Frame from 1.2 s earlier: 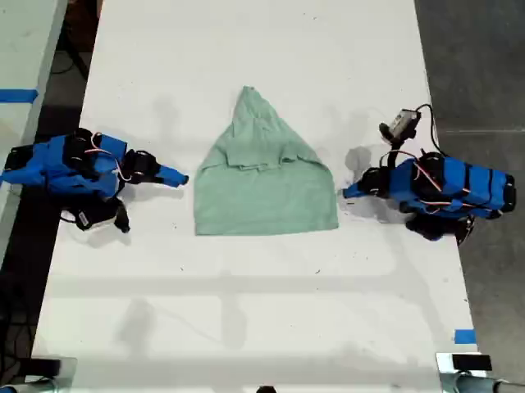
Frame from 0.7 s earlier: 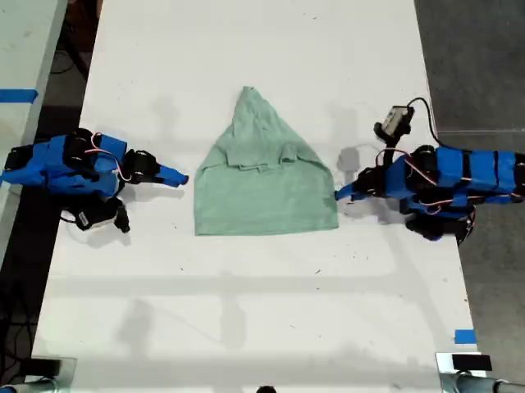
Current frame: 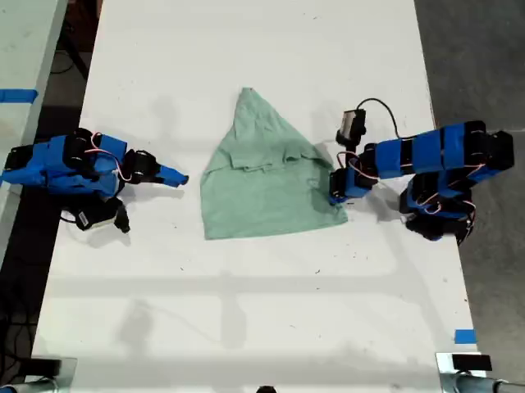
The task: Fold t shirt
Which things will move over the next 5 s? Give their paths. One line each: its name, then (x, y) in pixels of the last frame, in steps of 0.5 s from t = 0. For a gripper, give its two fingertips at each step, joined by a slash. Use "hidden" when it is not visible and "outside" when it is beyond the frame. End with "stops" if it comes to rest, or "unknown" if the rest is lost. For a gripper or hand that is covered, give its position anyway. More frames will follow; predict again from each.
light green t-shirt: (267, 178) (258, 176) stops
robot's right gripper: (335, 199)/(337, 199) (303, 190)/(304, 190) (270, 202)/(281, 199) (322, 178)/(325, 178) (349, 201)/(349, 201) (347, 198)/(348, 198) (348, 198)/(348, 198) (348, 198)/(348, 198) (348, 198)/(348, 198) stops

